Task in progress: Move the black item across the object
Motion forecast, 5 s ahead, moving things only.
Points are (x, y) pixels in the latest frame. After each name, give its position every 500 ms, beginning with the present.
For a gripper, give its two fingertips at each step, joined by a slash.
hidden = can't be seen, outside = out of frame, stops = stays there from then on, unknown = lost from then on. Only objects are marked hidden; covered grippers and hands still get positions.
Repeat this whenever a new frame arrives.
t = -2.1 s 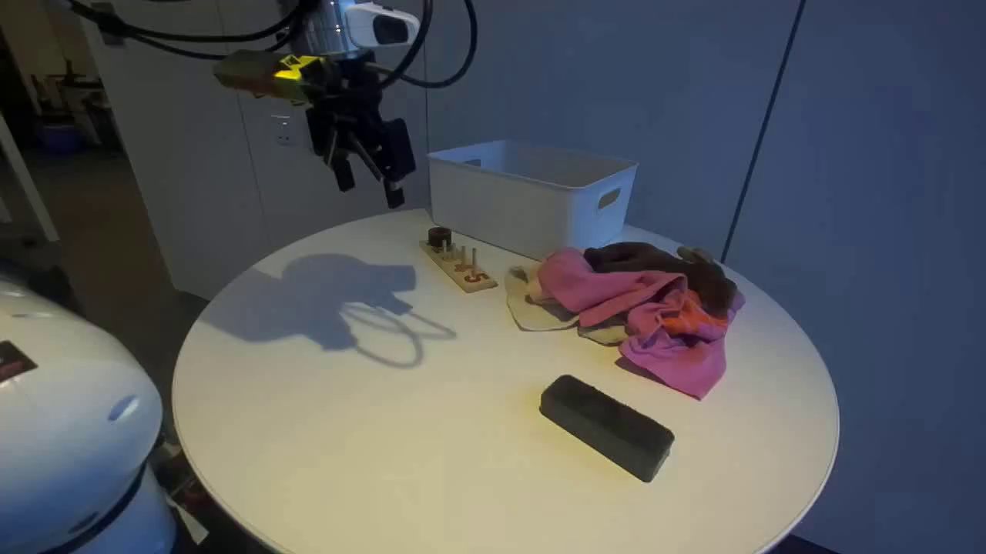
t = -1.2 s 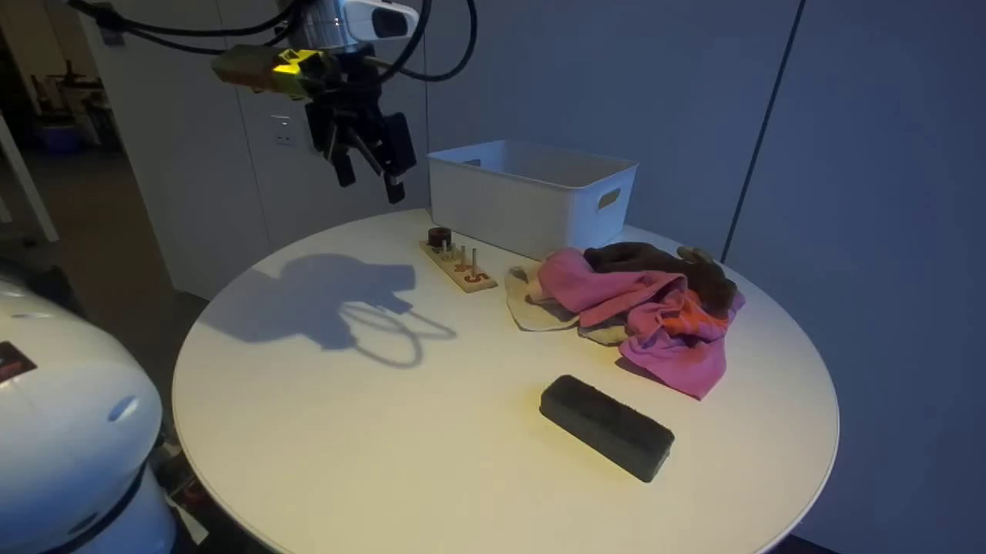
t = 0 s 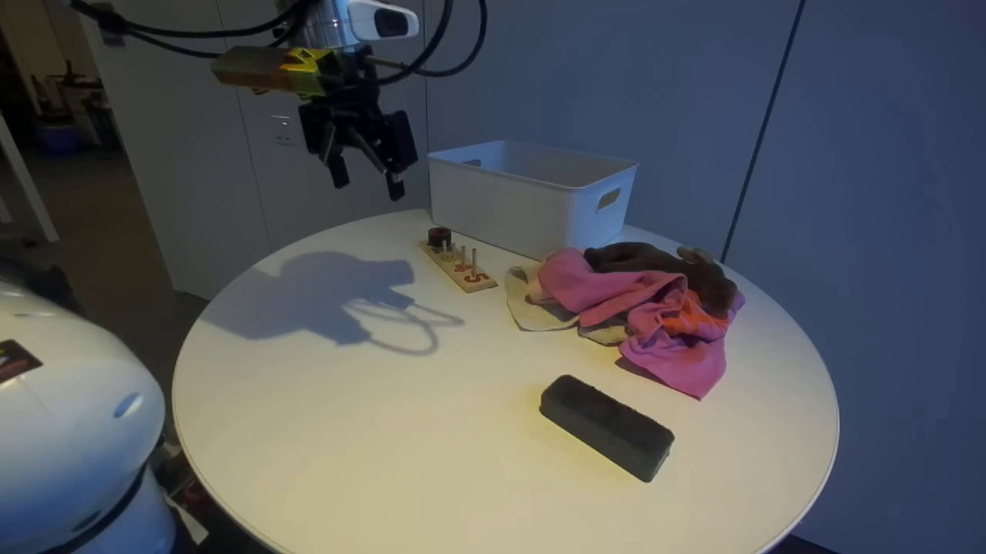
gripper: (399, 198)/(347, 188) (392, 168)/(330, 168) (389, 171)/(328, 171) (391, 176)/(331, 177) (409, 193)/(357, 194) (448, 204)/(402, 209) (461, 212)/(418, 216) (466, 225)/(424, 225) (463, 231)/(422, 228) (455, 242)/(423, 238) (445, 245)/(427, 243)

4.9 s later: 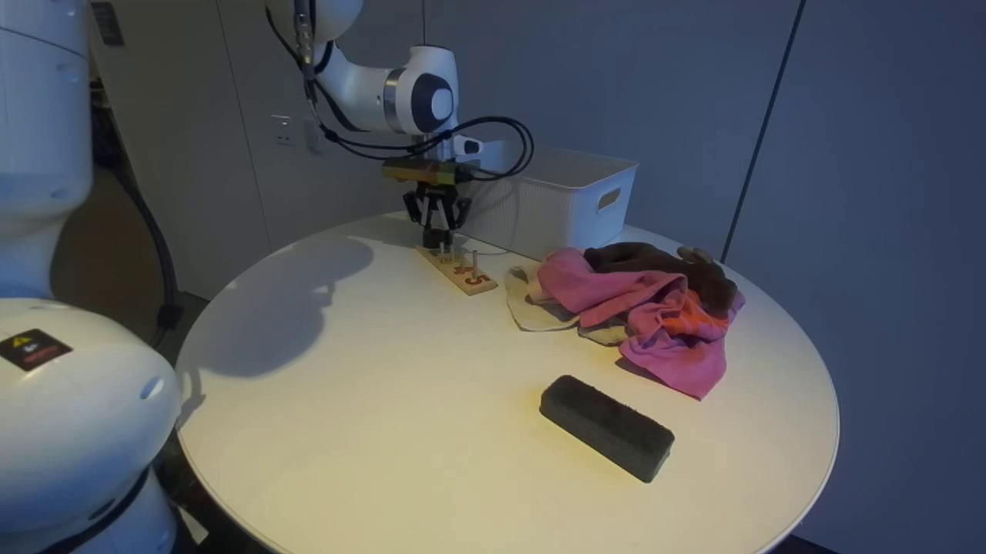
black tape roll: (434, 239) (432, 221) (429, 204) (427, 217) (430, 234) (431, 241) (430, 246) (430, 248) (430, 248) (432, 242) (436, 233)
gripper: (448, 245)/(430, 242) (436, 240)/(417, 237) (444, 210)/(424, 208) (443, 222)/(424, 220) (445, 246)/(426, 243) (448, 248)/(429, 245) (457, 245)/(420, 239) (458, 235)/(418, 230) (459, 241)/(418, 236) (451, 249)/(425, 246) (451, 249)/(429, 247)

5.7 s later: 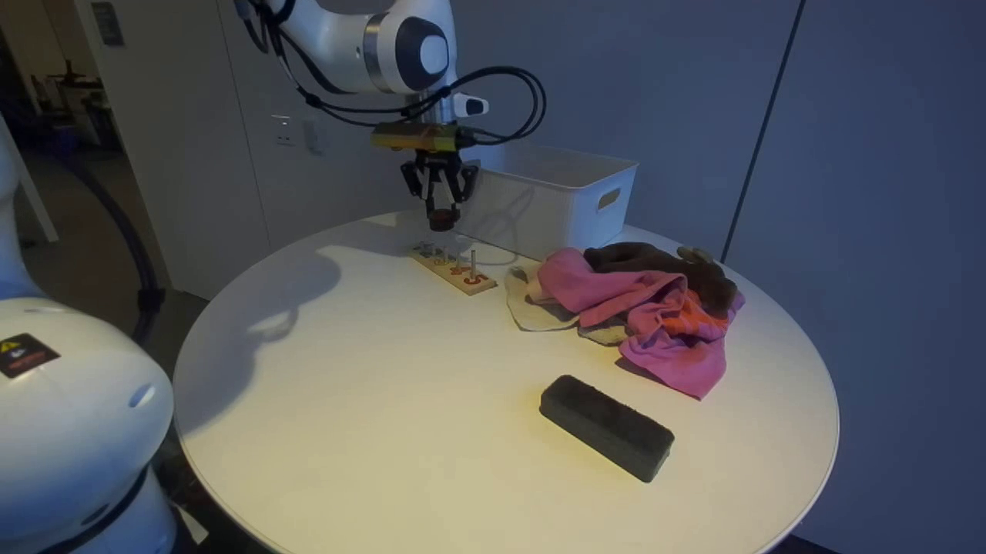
black tape roll: (441, 220) (442, 228) (444, 239) (447, 257) (448, 257) (448, 257) (446, 255) (443, 252) (441, 248) stops
gripper: (455, 220)/(433, 218) (456, 223)/(435, 220) (458, 238)/(438, 234) (463, 245)/(433, 238) (468, 245)/(430, 238) (476, 250)/(432, 247) (486, 253)/(438, 255) (475, 260)/(428, 263) (476, 253)/(433, 257) (460, 254)/(442, 255) (452, 252)/(446, 252)

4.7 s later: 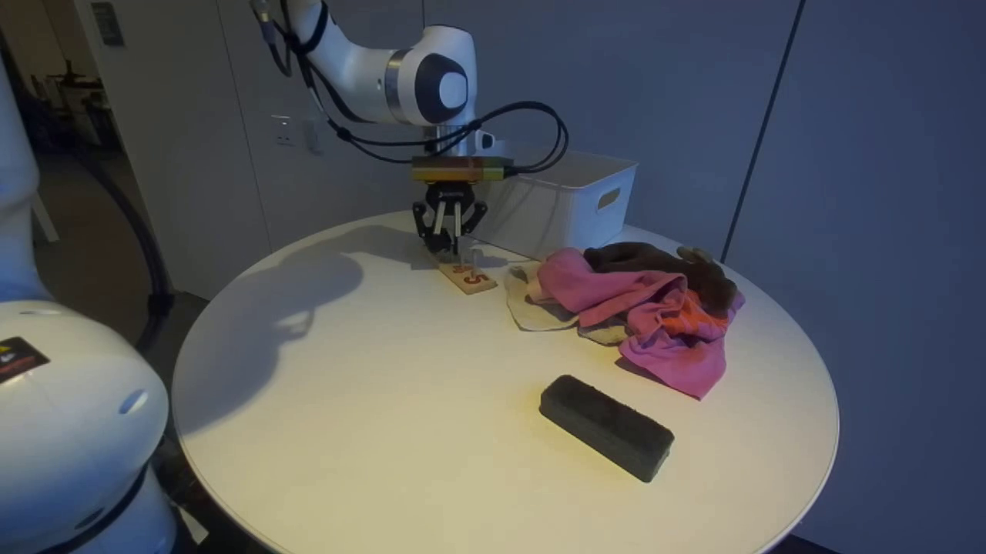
black tape roll: (439, 242) (442, 247) (445, 251) (447, 252) (447, 252) (448, 247) (449, 237) (451, 225) (457, 226) (463, 236) (464, 263)
gripper: (455, 254)/(448, 254) (450, 248)/(444, 249) (462, 245)/(433, 245) (468, 243)/(421, 243) (465, 252)/(418, 252) (458, 258)/(430, 259) (458, 255)/(433, 255) (463, 232)/(437, 233) (468, 232)/(443, 232) (476, 246)/(451, 244) (481, 247)/(441, 245)

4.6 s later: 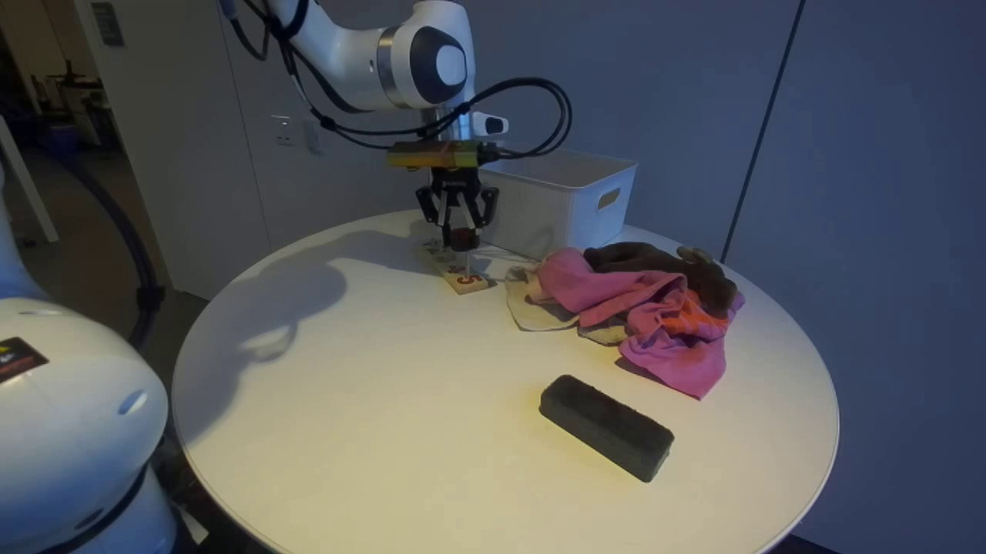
black tape roll: (464, 239) (464, 263) (464, 263) (464, 263) (464, 262) (464, 258) (465, 230) (473, 230) (468, 258) (465, 274) (465, 274)
gripper: (475, 247)/(450, 246) (483, 246)/(438, 244) (483, 252)/(436, 249) (484, 258)/(437, 257) (479, 263)/(448, 263) (476, 259)/(451, 260) (478, 229)/(453, 229) (488, 232)/(463, 232) (480, 256)/(455, 256) (488, 253)/(443, 253) (479, 213)/(435, 208)

